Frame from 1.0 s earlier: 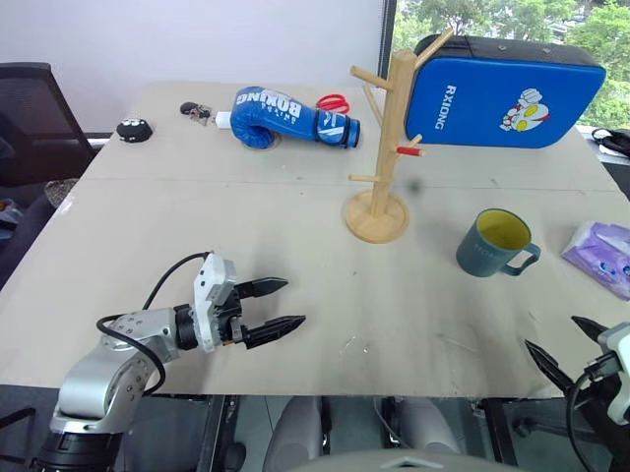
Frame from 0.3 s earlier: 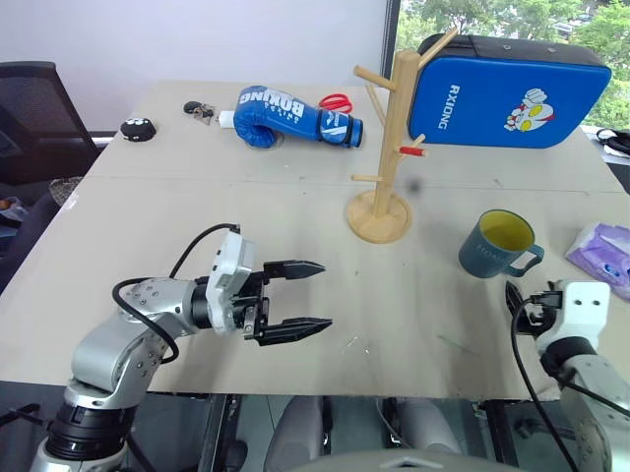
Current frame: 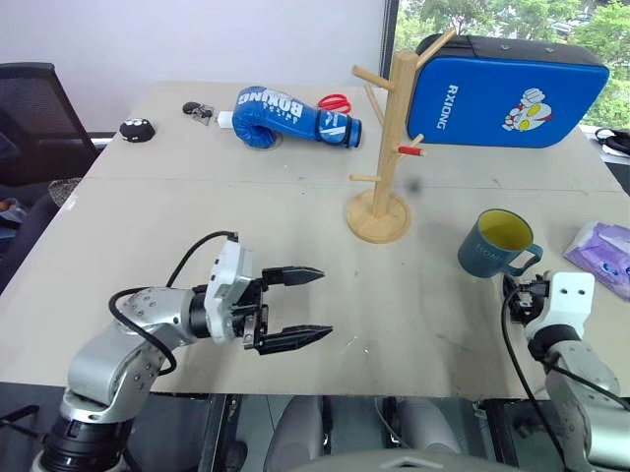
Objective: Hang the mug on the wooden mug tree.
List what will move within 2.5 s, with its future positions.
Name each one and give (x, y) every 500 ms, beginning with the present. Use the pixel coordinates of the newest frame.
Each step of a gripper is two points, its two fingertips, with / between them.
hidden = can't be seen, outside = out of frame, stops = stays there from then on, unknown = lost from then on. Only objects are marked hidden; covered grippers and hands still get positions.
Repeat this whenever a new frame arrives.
teal mug with yellow interior: (497, 243) (497, 243) (479, 217) (422, 191) (385, 189) (401, 187)
left gripper: (325, 274)/(333, 328) (320, 278)/(330, 333) (287, 245)/(304, 293) (242, 235)/(262, 275) (239, 233)/(260, 271) (269, 250)/(294, 284)
right gripper: (539, 274)/(506, 272) (532, 255)/(517, 260) (518, 210)/(509, 218) (455, 163)/(451, 174) (408, 155)/(403, 167) (489, 220)/(458, 258)

